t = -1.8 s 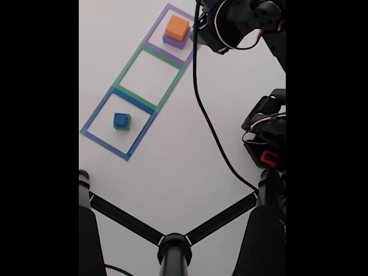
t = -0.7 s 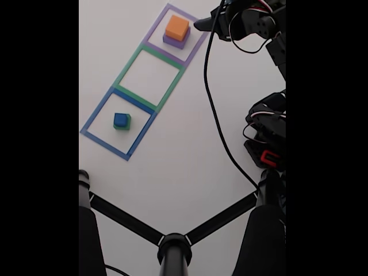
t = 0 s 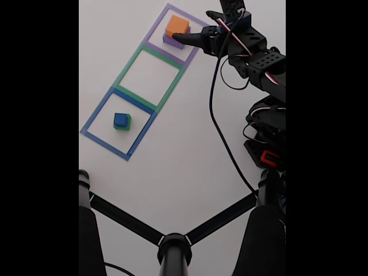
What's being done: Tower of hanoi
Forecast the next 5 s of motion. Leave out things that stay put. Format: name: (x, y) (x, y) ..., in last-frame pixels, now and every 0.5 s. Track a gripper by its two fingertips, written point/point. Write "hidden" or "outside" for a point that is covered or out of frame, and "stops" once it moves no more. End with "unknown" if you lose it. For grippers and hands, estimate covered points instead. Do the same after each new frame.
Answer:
orange cube: (177, 28) (177, 28) (177, 28) (177, 28) (177, 28) (177, 27) (177, 27) (175, 26) (175, 25) (183, 26) (186, 40)
black robot gripper: (173, 36)/(207, 13) (168, 41)/(201, 18) (163, 39)/(195, 16) (162, 38)/(192, 16) (160, 36)/(188, 17) (162, 34)/(185, 17) (166, 33)/(185, 20) (165, 34)/(184, 21) (167, 34)/(185, 20) (179, 36)/(194, 20) (183, 51)/(196, 33)

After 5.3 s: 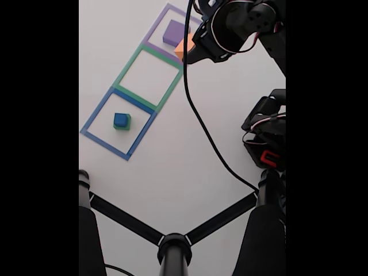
orange cube: (186, 49) (166, 66) (154, 74) stops
black robot gripper: (183, 61)/(195, 42) (163, 77)/(175, 59) (148, 85)/(161, 65) (147, 84)/(161, 65) (147, 83)/(160, 65) (142, 81)/(157, 60) (141, 78)/(154, 57) (162, 79)/(166, 63) (173, 92)/(174, 71) (160, 110)/(163, 81) (138, 129)/(145, 90)

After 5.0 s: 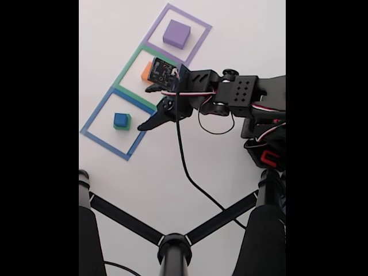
small blue cube: (121, 120) (121, 120) (121, 120) (121, 120) (121, 120) (121, 118) (122, 117) (117, 107) (119, 86) (162, 44) (190, 16)
black robot gripper: (138, 129)/(145, 90) (127, 135)/(133, 95) (118, 140)/(122, 101) (115, 144)/(118, 105) (115, 142)/(118, 108) (116, 132)/(119, 109) (117, 124)/(120, 109) (113, 115)/(116, 99) (115, 95)/(120, 78) (157, 55)/(166, 38) (183, 26)/(195, 11)

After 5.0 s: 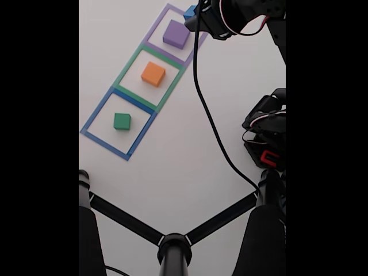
small blue cube: (191, 14) (191, 18) (190, 22) (184, 27) (179, 29) stops
black robot gripper: (185, 24)/(197, 9) (184, 25)/(196, 14) (182, 27)/(194, 18) (176, 31)/(188, 22) (172, 33)/(184, 24) (164, 38)/(182, 24) (172, 34)/(188, 21) (188, 43)/(198, 30) (196, 65)/(201, 50) (183, 94)/(188, 71) (158, 124)/(166, 88)

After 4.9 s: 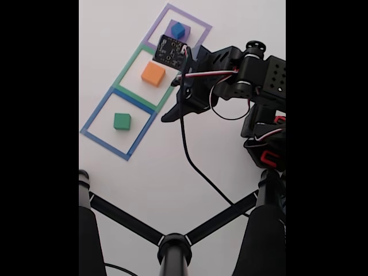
green cube: (122, 121) (122, 121) (122, 121) (122, 121) (122, 121) (122, 121) (122, 120) (114, 112) (119, 93) (149, 68) (161, 59)
black robot gripper: (162, 120)/(171, 85) (147, 138)/(152, 99) (135, 142)/(139, 102) (122, 144)/(125, 105) (118, 142)/(121, 109) (114, 136)/(118, 110) (116, 129)/(120, 112) (108, 122)/(112, 104) (114, 105)/(120, 85) (146, 84)/(155, 61) (156, 72)/(167, 52)

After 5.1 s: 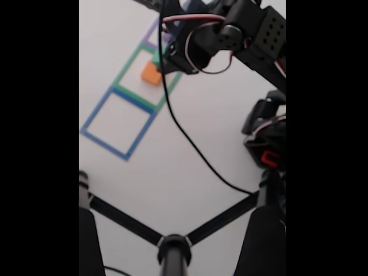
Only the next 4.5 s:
green cube: (162, 57) (159, 62) (157, 65) (153, 67) stops
black robot gripper: (157, 70)/(168, 51) (153, 71)/(164, 54) (148, 72)/(161, 56) (145, 74)/(157, 58) (144, 76)/(156, 60) (144, 79)/(157, 60) (138, 87)/(155, 58) (148, 63)/(161, 42) (199, 31)/(210, 15) (209, 28)/(220, 9)

